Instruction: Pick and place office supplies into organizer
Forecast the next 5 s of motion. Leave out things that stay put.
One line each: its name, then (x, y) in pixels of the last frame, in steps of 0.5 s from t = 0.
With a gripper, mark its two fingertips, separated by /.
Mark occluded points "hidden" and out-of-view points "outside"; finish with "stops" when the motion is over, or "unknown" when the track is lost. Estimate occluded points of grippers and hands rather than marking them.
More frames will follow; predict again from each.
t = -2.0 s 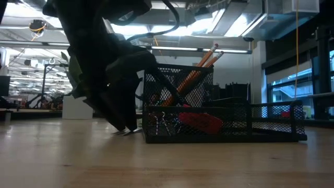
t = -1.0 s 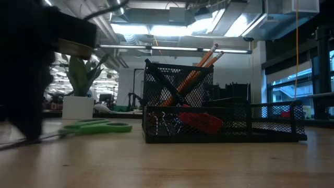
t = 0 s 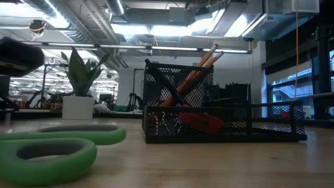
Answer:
green-handled scissors: (31, 150) (50, 151) (72, 155) (92, 159) (107, 161) (112, 163) (114, 163) (123, 120) (134, 66) (144, 12) hidden
robot's left gripper: outside outside outside outside outside outside outside outside (30, 82)/outside (14, 3)/outside (54, 11)/outside
robot's right gripper: outside outside outside/(279, 23) outside/(262, 42) (228, 1)/(250, 86) (190, 110)/(235, 169) (161, 143)/(190, 172) (175, 158)/(184, 167) (174, 124)/(183, 135) outside/(237, 7) outside

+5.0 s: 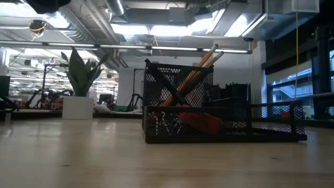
green-handled scissors: hidden (222, 15) (205, 38) (197, 54) (194, 58) (196, 60) (198, 65) stops
robot's left gripper: (54, 11)/outside (98, 27)/(96, 18) (111, 36)/(113, 29) (110, 52)/(111, 48) (111, 59)/(112, 56) (111, 59)/(112, 56) (111, 59)/(112, 56) (116, 50)/(119, 45) (153, 67)/(156, 64) (177, 81)/(179, 79) (178, 115)/(180, 115)
robot's right gripper: outside outside (220, 12)/(217, 11) (211, 27)/(208, 26) (207, 28)/(203, 27) (207, 28)/(203, 27) (213, 28)/(203, 26) outside outside (229, 7)/(229, 12) (226, 17)/(227, 21)

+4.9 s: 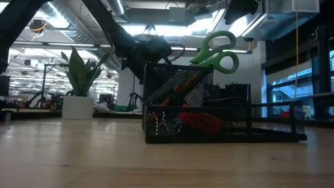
blue sticky note pad: hidden hidden hidden (106, 128) (3, 147) (40, 161) (141, 169) (184, 176) (217, 174) (239, 170) (244, 163)
robot's left gripper: (179, 111)/(181, 110) (172, 123)/(174, 123) (142, 135)/(142, 135) (80, 137)/(80, 138) outside outside (98, 166)/(98, 166) outside outside (181, 160)/(181, 159) (185, 152)/(185, 152)
robot's right gripper: (226, 17)/(227, 21) (226, 16)/(227, 21) (229, 13)/(229, 18) outside outside outside outside outside outside/(311, 27) outside outside/(300, 150)

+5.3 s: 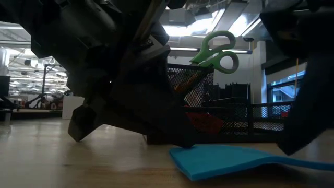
blue sticky note pad: (247, 159) (235, 148) (236, 144) (242, 136) (278, 114) (291, 37) (264, 51) (249, 82) (241, 103) (241, 110) (242, 115)
robot's left gripper: (185, 152)/(185, 152) (184, 154)/(185, 154) (184, 154)/(185, 154) (192, 153)/(198, 149) (129, 65)/outside (15, 65)/outside (59, 80)/(49, 67) (56, 82)/(46, 71) (57, 82)/(48, 71) (61, 82)/(52, 72) (61, 82)/(53, 72)
robot's right gripper: outside/(272, 145) (264, 157)/(240, 129) (259, 152)/(241, 130) (259, 147)/(258, 145) (311, 125)/(309, 124) outside (272, 38)/(272, 38) (256, 78)/(256, 78) (244, 100)/(244, 99) (245, 104)/(243, 102) (251, 108)/(248, 106)

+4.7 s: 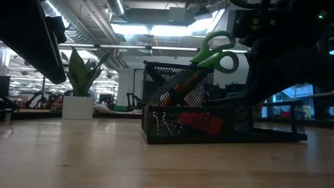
blue sticky note pad: (242, 111) (243, 118) (245, 126) (247, 130) stops
robot's left gripper: (61, 82)/(53, 72) (61, 82)/(53, 72) (61, 82)/(53, 72) (49, 83)/(38, 72) outside outside outside outside (94, 22)/(93, 17) (89, 41)/(89, 36) (92, 53)/(92, 48)
robot's right gripper: (245, 104)/(243, 101) (252, 110)/(250, 107) (257, 115)/(249, 105) (282, 124)/(267, 115) outside/(235, 8) outside outside outside outside/(269, 9) (274, 12)/(270, 23) (267, 29)/(264, 40)

